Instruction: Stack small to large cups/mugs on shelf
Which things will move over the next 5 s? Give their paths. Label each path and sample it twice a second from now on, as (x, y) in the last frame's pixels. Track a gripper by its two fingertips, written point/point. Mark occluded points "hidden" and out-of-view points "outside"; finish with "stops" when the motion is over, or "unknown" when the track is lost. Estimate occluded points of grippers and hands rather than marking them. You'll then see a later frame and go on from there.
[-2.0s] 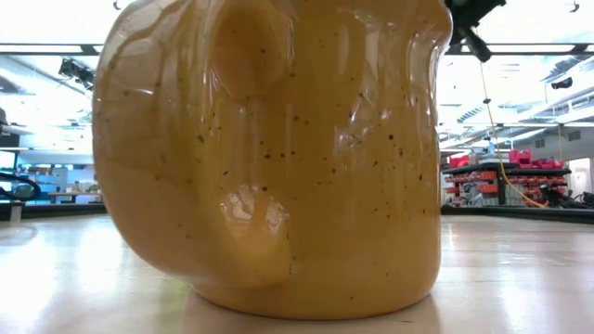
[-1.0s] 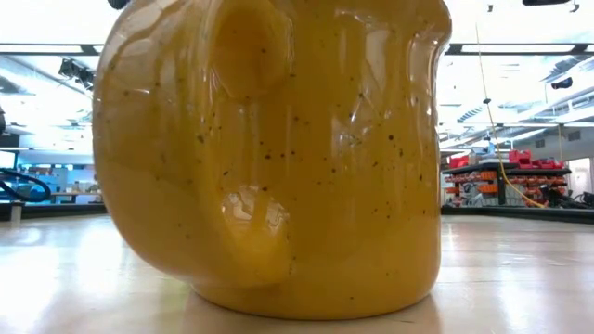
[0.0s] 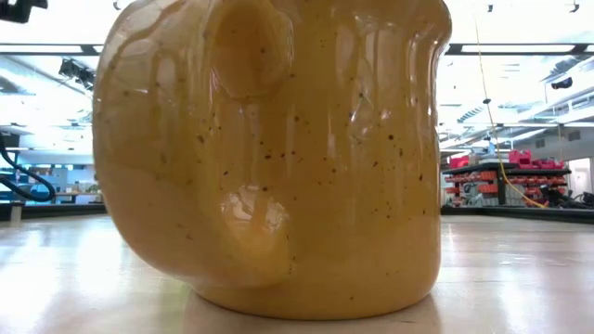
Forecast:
yellow speckled mug: (277, 147) (277, 147) (277, 147) (271, 148) (267, 153) (269, 161) (273, 170) (276, 175) stops
robot's left gripper: (50, 23)/(53, 14) (39, 68)/(40, 57) (74, 59)/(76, 46) (104, 86)/(107, 71) (176, 102)/(179, 90) (212, 109)/(215, 102) (258, 121)/(260, 116) (263, 79)/(263, 77) (163, 155)/(164, 154) (209, 151)/(209, 150) (218, 149)/(219, 147)
robot's right gripper: outside (492, 126)/(496, 134) (589, 116)/(590, 121) (468, 134)/(469, 137) (390, 149)/(391, 151) (353, 159)/(354, 160) (334, 172)/(336, 174) (350, 120)/(351, 121) (481, 60)/(481, 61) (459, 71)/(460, 72) (453, 74)/(453, 75)

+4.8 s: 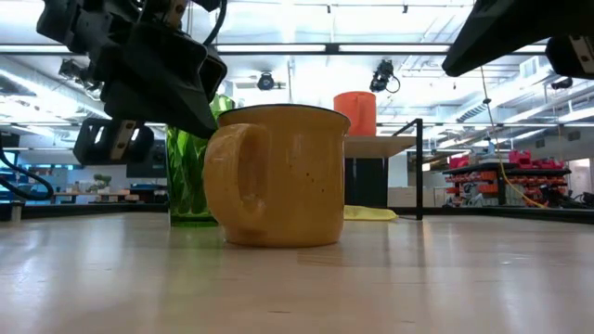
yellow speckled mug: (278, 175) (278, 175) (289, 175) (316, 176) stops
robot's left gripper: (213, 152)/(214, 150) (222, 148)/(223, 147) (239, 150)/(240, 148) (314, 138)/(315, 137) (286, 135)/(289, 128) (266, 104)/(268, 98) (162, 96)/(163, 91) (105, 73)/(105, 72) (88, 47)/(89, 46) (107, 64)/(108, 55) (128, 67)/(129, 57)
robot's right gripper: (452, 74)/(453, 75) (450, 76)/(450, 76) (443, 75)/(443, 76) (445, 72)/(445, 73) (542, 46)/(544, 51) outside outside outside outside (437, 8)/(453, 45) (361, 72)/(380, 122)

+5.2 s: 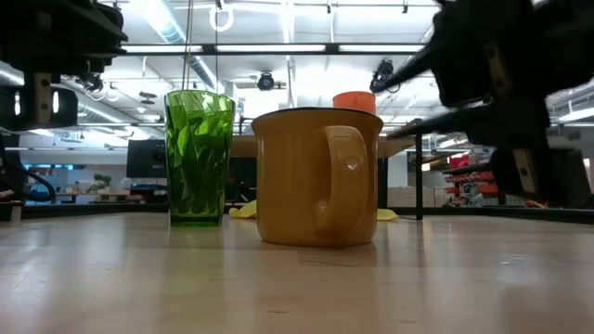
yellow speckled mug: (317, 176) (317, 176) (316, 176) (314, 176) (310, 176) (310, 176) (310, 176) (310, 176) (310, 176) (306, 177) (302, 177)
robot's left gripper: (128, 66)/(129, 57) (139, 73)/(140, 64) (145, 77)/(146, 68) (146, 79)/(147, 69) (146, 79)/(147, 69) (146, 79)/(147, 69) (146, 79)/(147, 70) (128, 81)/(129, 72) (123, 82)/(124, 74) (124, 81)/(125, 76) (130, 86)/(131, 80)
robot's right gripper: (372, 96)/(387, 136) (353, 119)/(367, 153) (338, 116)/(351, 149) (333, 119)/(347, 150) (316, 113)/(328, 138) (369, 105)/(386, 138) outside outside/(331, 12) (341, 116)/(362, 154) (311, 122)/(334, 162) (291, 126)/(311, 162)

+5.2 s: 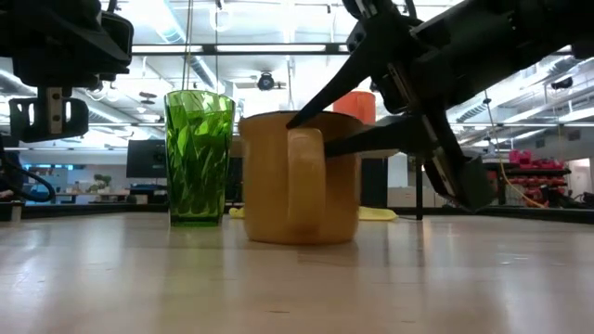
yellow speckled mug: (301, 177) (288, 174) (274, 143) (261, 87) (275, 41) (287, 47) (288, 75) (296, 90) (305, 101) (309, 109) (310, 109)
robot's left gripper: (130, 86)/(131, 80) (130, 88)/(130, 83) (130, 87)/(130, 83) (130, 87)/(130, 83) (130, 87)/(131, 84) (139, 92)/(140, 88) (139, 96)/(140, 92) stops
robot's right gripper: (290, 130)/(306, 158) (289, 136)/(297, 150) (274, 110)/(278, 119) (252, 37)/(255, 47) outside/(298, 5) (280, 13)/(281, 19) (284, 48)/(285, 52) (293, 67)/(294, 71) (300, 75)/(300, 79) (303, 84)/(304, 88) (303, 85)/(305, 93)

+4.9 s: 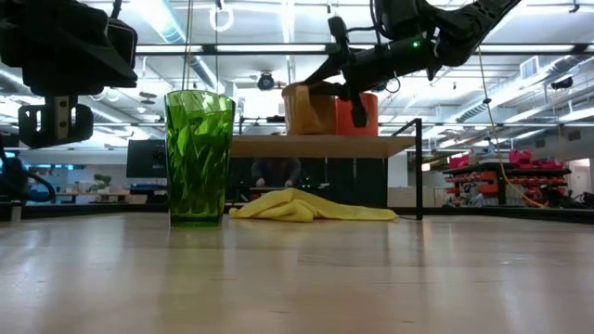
robot's left gripper: (138, 100)/(138, 95) (141, 99)/(141, 97) (141, 99)/(142, 97) (141, 99)/(142, 97) (141, 100)/(142, 96) (142, 100)/(142, 96) (142, 100)/(142, 96) (140, 104)/(141, 102) (140, 105)/(141, 101) (141, 103)/(142, 97) (215, 44)/(215, 40)
robot's right gripper: (303, 86)/(304, 91) (303, 86)/(305, 93) (303, 83)/(306, 97) (301, 78)/(305, 94) (304, 82)/(308, 98) (303, 81)/(308, 99) (305, 81)/(310, 98) (307, 83)/(313, 100) (316, 66)/(324, 84) (349, 11)/(355, 26) (379, 19)/(380, 20)

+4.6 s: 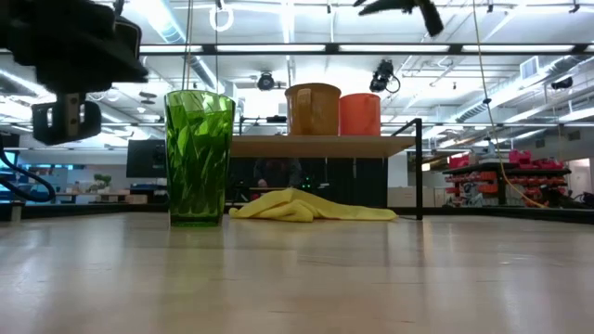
robot's left gripper: (148, 96)/(149, 91) (227, 38)/(227, 35) outside (269, 18)/(270, 16) (269, 18)/(269, 16) (269, 18)/(269, 16) (268, 20)/(268, 19) (268, 26)/(268, 25) (267, 38)/(268, 35) (213, 49)/(213, 48) (161, 49)/(162, 48)
robot's right gripper: (354, 8)/(359, 17) (379, 41)/(380, 42) (353, 78)/(353, 78) (334, 90)/(334, 90) (331, 93)/(331, 93) (336, 92)/(336, 92) (348, 97)/(348, 97) (346, 85)/(346, 85) (380, 22)/(381, 23) (430, 10)/(431, 12) (467, 67)/(469, 70)

